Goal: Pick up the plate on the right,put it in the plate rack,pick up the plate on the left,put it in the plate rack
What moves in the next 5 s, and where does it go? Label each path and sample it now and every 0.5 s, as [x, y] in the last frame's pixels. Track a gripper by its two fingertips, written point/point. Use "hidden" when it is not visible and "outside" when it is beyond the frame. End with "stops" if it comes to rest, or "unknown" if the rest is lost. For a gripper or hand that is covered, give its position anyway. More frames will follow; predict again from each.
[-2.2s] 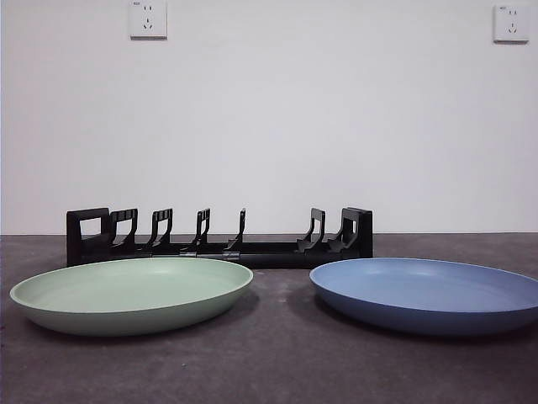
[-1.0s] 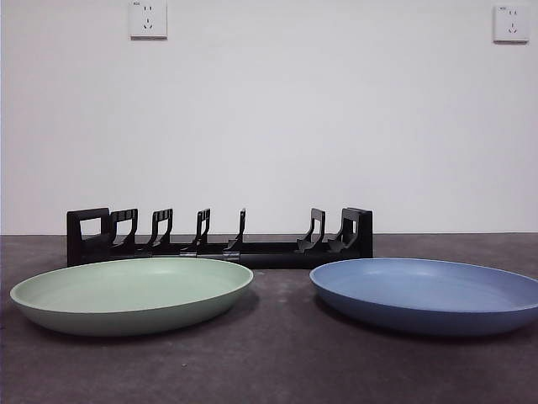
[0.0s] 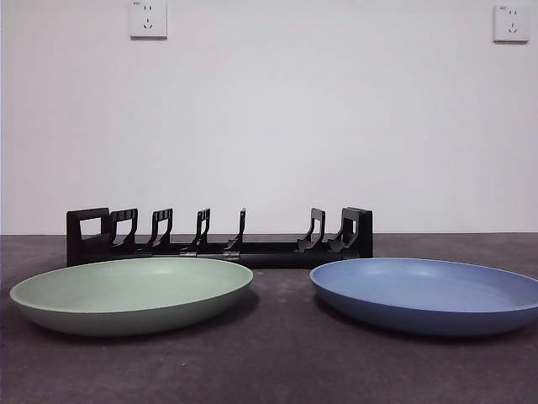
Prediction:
blue plate: [430, 296] [430, 296] [430, 296] [430, 296] [426, 296] [416, 292] [405, 193] [366, 84] [339, 71] [340, 73] [330, 69]
left gripper: outside outside outside [82, 19]/[84, 12] [104, 31]/[108, 24] [109, 34]/[112, 27] [146, 44]/[150, 37] [211, 76]/[220, 53] [227, 107]/[253, 47] [235, 97]/[241, 77] [239, 99]/[242, 80]
right gripper: outside outside [505, 141]/[536, 167] [484, 229]/[536, 254] [482, 269]/[531, 288] [500, 289]/[514, 294] [487, 184]/[500, 190] [452, 76]/[464, 82] [426, 63]/[438, 69] [421, 61]/[434, 67] [409, 53]/[428, 67]

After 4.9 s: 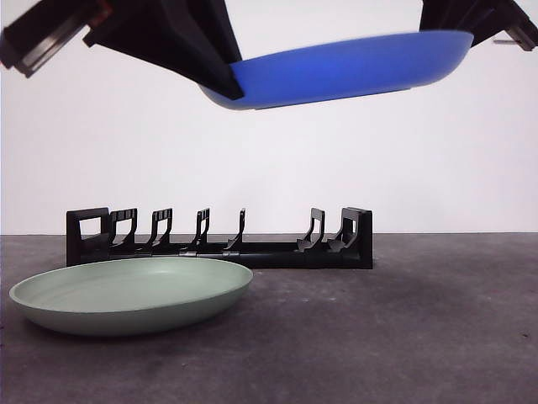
blue plate: [336, 70] [304, 67] [268, 67] [203, 50] [159, 82] [145, 125] [144, 171] [142, 189] [146, 191] stops
left gripper: [240, 97]/[244, 77] [235, 107]/[238, 87] [267, 59]/[260, 47] [213, 17]/[204, 14] [161, 46]/[151, 43] [149, 91]/[140, 89] [151, 141]/[142, 139] [149, 164]/[139, 162] [151, 161]/[139, 165] [145, 116]/[131, 124] outside
right gripper: [418, 57]/[430, 64] [374, 38]/[420, 81] outside outside [396, 67]/[448, 115] [391, 73]/[443, 119] [386, 71]/[438, 115] [389, 75]/[441, 117] [390, 77]/[443, 118] [389, 75]/[440, 116] [336, 119]/[387, 158]

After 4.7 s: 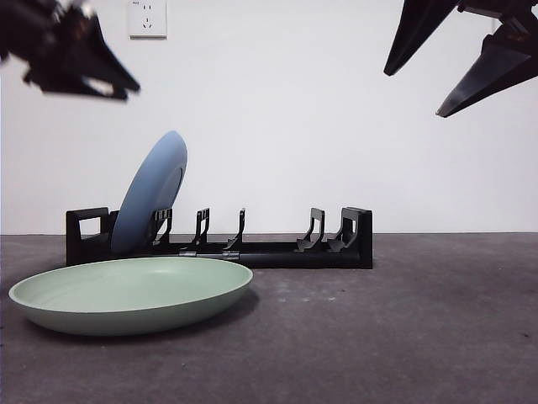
green plate: [131, 295] [131, 295] [131, 295] [131, 295] [131, 295] [130, 296] [131, 293] [241, 150] [282, 91] stops
left gripper: [139, 88]/[126, 98] outside outside outside outside outside outside outside [193, 118]/[226, 78] [209, 118]/[220, 86] [215, 115]/[219, 85]
right gripper: [388, 74]/[439, 115] [303, 147]/[355, 184] [221, 219]/[274, 252] [218, 249]/[272, 281] [218, 270]/[264, 295] [226, 284]/[251, 297] [238, 288]/[245, 290] [332, 145]/[341, 151] [375, 91]/[385, 99] [381, 90]/[391, 100] [381, 89]/[392, 106]

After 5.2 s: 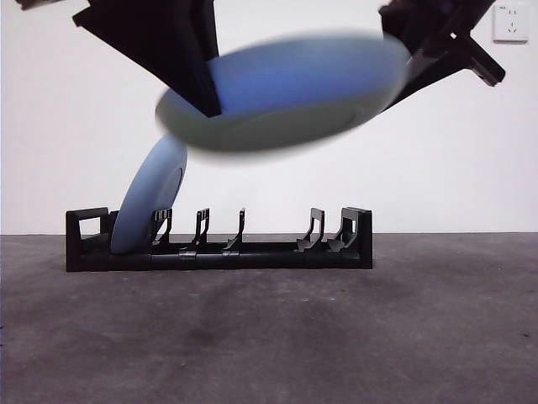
green plate: [283, 93] [299, 98] [267, 34] [230, 118] [226, 184] [232, 193] stops
left gripper: [216, 115]/[219, 86] [245, 111]/[242, 77] outside [243, 104]/[233, 103] [242, 171]/[231, 169] [246, 177]/[227, 177] [252, 144]/[229, 147] outside outside outside outside
right gripper: [376, 88]/[384, 110] [351, 0]/[413, 20] outside outside outside outside outside outside outside outside outside

